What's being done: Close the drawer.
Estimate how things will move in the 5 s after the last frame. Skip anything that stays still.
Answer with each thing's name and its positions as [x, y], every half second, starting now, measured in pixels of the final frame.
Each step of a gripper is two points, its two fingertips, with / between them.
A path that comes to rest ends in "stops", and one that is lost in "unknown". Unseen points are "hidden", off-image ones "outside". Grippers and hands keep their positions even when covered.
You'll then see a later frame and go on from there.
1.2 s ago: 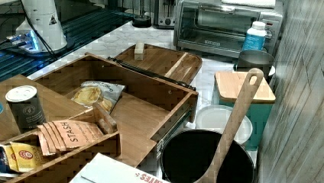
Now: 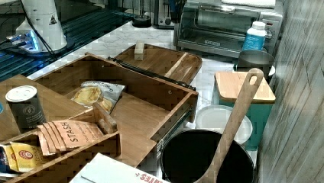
wooden drawer with black handle: [118, 102] [118, 102] [118, 102] [118, 102] [118, 102] [115, 105] [111, 107] [89, 124] [69, 138] [62, 143] [62, 143]
bag of chips: [98, 96] [98, 96] [98, 96] [98, 96] [98, 96] [95, 98] [92, 100] hidden hidden hidden hidden
black robot gripper: [173, 21]/[176, 22] [168, 50]/[172, 51] [165, 70]/[169, 71] [164, 76]/[168, 78] [162, 79]/[166, 81] [157, 81]/[161, 82] [151, 82]/[155, 84] [134, 98]/[138, 100] [117, 113]/[122, 115] [110, 120]/[115, 122] [110, 120]/[115, 122]

